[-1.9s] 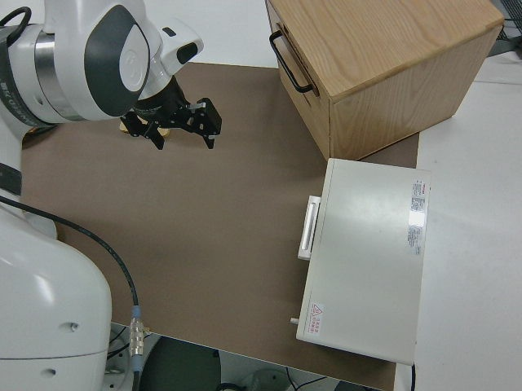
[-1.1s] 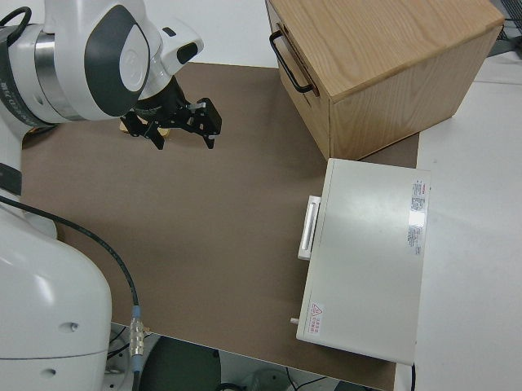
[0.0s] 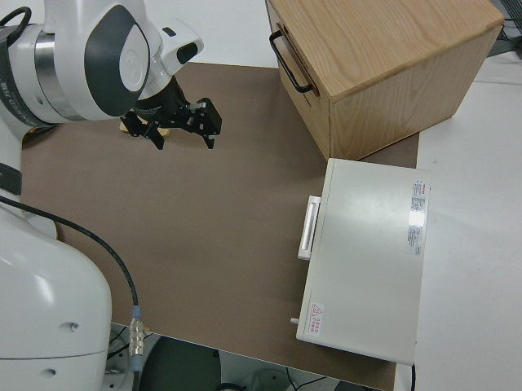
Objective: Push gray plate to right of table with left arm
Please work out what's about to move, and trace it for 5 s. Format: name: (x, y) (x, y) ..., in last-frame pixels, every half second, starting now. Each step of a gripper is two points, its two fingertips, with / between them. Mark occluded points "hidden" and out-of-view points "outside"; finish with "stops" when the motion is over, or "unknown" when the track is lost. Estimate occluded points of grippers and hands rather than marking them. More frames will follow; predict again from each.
gray plate: (29, 237) (29, 237) (29, 237) (29, 237) (29, 237) (29, 237) (29, 237) (29, 237) (29, 237) (31, 237) (43, 239)
left gripper: outside outside outside outside outside outside (5, 236)/(3, 247) (5, 239)/(3, 245) (5, 239)/(3, 245) (7, 240)/(6, 246) (19, 242)/(17, 248)

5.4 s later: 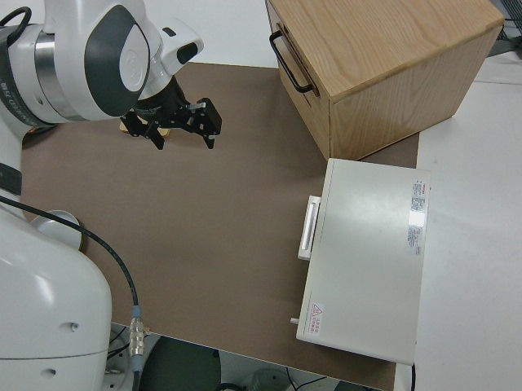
gray plate: (53, 241) (73, 246) (92, 250) (104, 251) (115, 254) (127, 256) (134, 259) (140, 262) (148, 270) (153, 273) (157, 272)
left gripper: (29, 244)/(27, 249) (47, 249)/(46, 254) (66, 253)/(64, 258) (77, 255)/(75, 260) (88, 259)/(86, 264) (100, 263)/(97, 268) (107, 267)/(104, 272) (113, 271)/(111, 275) (121, 277)/(118, 282) (125, 274)/(123, 285) (127, 263)/(126, 286)

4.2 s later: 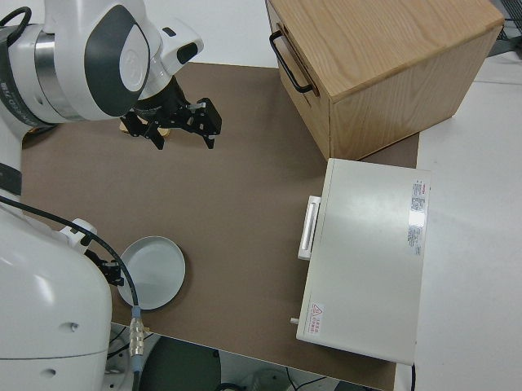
left gripper: (124, 280)/(122, 285) (126, 270)/(125, 286) (128, 260)/(127, 285) (124, 255)/(123, 275) (120, 250)/(119, 265) (98, 233)/(96, 244) (55, 201)/(52, 209) outside outside outside outside

